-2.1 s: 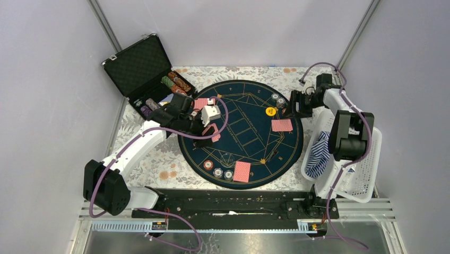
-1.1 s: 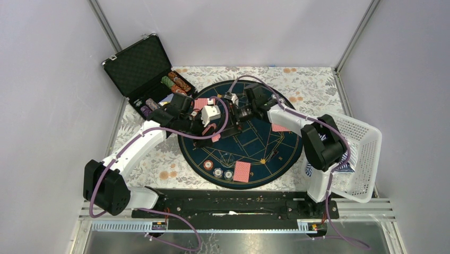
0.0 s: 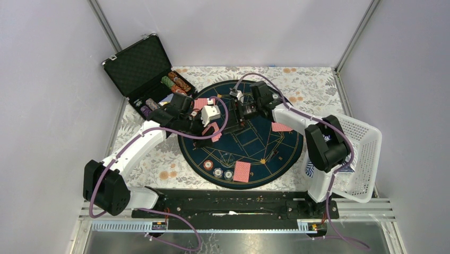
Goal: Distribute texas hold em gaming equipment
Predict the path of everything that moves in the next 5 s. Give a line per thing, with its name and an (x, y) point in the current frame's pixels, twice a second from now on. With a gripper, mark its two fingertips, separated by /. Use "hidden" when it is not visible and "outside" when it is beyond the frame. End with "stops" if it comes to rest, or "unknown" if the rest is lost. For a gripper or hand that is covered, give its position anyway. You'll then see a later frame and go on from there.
red-backed playing card: (213, 132) (213, 132) (214, 132) (217, 131) (221, 128) (226, 127) (237, 137) (243, 164) (244, 175) stops
robot's right gripper: (220, 128)/(224, 132) (213, 130)/(216, 132) (215, 133)/(216, 133) (218, 133)/(219, 133) (223, 129)/(224, 130) (231, 127)/(231, 127) (244, 131)/(244, 131) (248, 161)/(248, 161) (249, 174)/(249, 174) (246, 169)/(247, 166) (242, 151)/(249, 143)

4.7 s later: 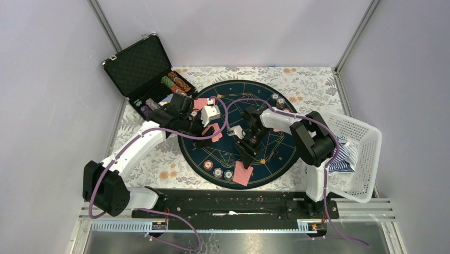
red-backed face card: (213, 132) (213, 132) (213, 132) (214, 132) (215, 130) (216, 130) (217, 129) (218, 128) (223, 123) (236, 104) (250, 92)
robot's right gripper: (245, 168)/(249, 163) (236, 131)/(244, 123) (218, 131)/(225, 132) (216, 133)/(219, 134) (220, 130)/(221, 131) (220, 129)/(222, 131) (219, 128)/(221, 130) (223, 129)/(223, 130) (229, 124)/(229, 124) (244, 105)/(244, 105) (256, 93)/(256, 93)

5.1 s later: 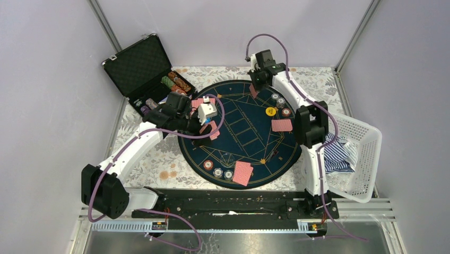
red-backed face card: (254, 90) (246, 96) (238, 101) (234, 103) (231, 105) stops
robot's right gripper: (256, 90)/(256, 90) (244, 98)/(244, 98) (235, 103)/(235, 103) (229, 106)/(229, 106) (223, 110)/(227, 108) (218, 113)/(228, 110) (226, 106)/(232, 110) (214, 125)/(220, 129) (215, 132)/(218, 134) (218, 130)/(220, 132) (215, 127)/(218, 130)

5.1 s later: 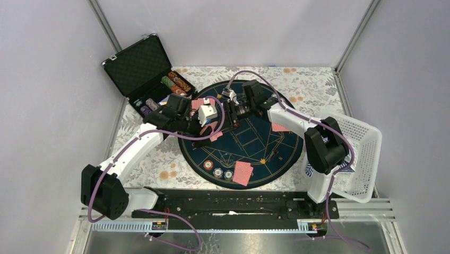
red-backed number card: (213, 131) (216, 128) (219, 125) (229, 115) (246, 101) (248, 105) (246, 112) (240, 113) stops
robot's right gripper: (214, 131)/(217, 132) (220, 128)/(221, 129) (224, 124)/(225, 124) (236, 115)/(236, 115) (254, 100)/(254, 100) (259, 103)/(259, 103) (242, 116)/(242, 116) (236, 117)/(236, 117) (226, 122)/(232, 118) (233, 94)/(246, 93) (223, 111)/(229, 119)

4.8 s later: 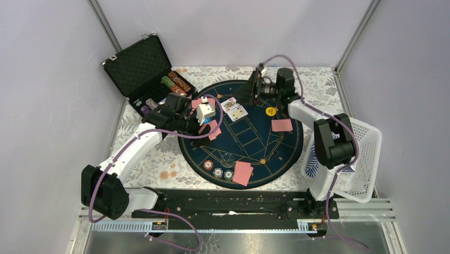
red-backed face card: (212, 130) (212, 130) (212, 130) (214, 130) (218, 127) (232, 116) (257, 106) (267, 111) (259, 118) (252, 121) (248, 122)
robot's right gripper: (232, 94)/(235, 101) (215, 125)/(221, 129) (216, 130)/(219, 132) (218, 131)/(219, 132) (223, 127)/(223, 127) (237, 115)/(237, 115) (260, 104)/(260, 104) (267, 109)/(267, 109) (255, 122)/(255, 122) (246, 125)/(246, 125) (239, 128)/(241, 127)

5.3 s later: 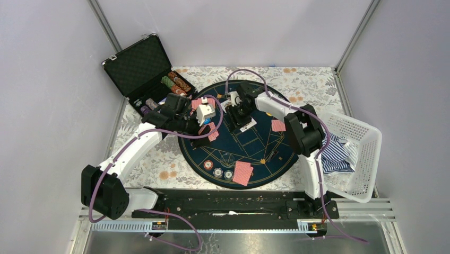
red-backed playing card: (210, 131) (210, 131) (210, 131) (210, 131) (211, 130) (212, 130) (213, 129) (216, 128) (219, 126) (226, 122) (233, 117)
robot's right gripper: (231, 131)/(238, 128) (235, 102)/(247, 98) (218, 127)/(225, 128) (213, 133)/(217, 134) (216, 131)/(218, 131) (215, 128)/(219, 130) (215, 129)/(217, 129) (219, 127)/(220, 128) (223, 125)/(223, 125) (229, 121)/(229, 121) (245, 115)/(245, 115)

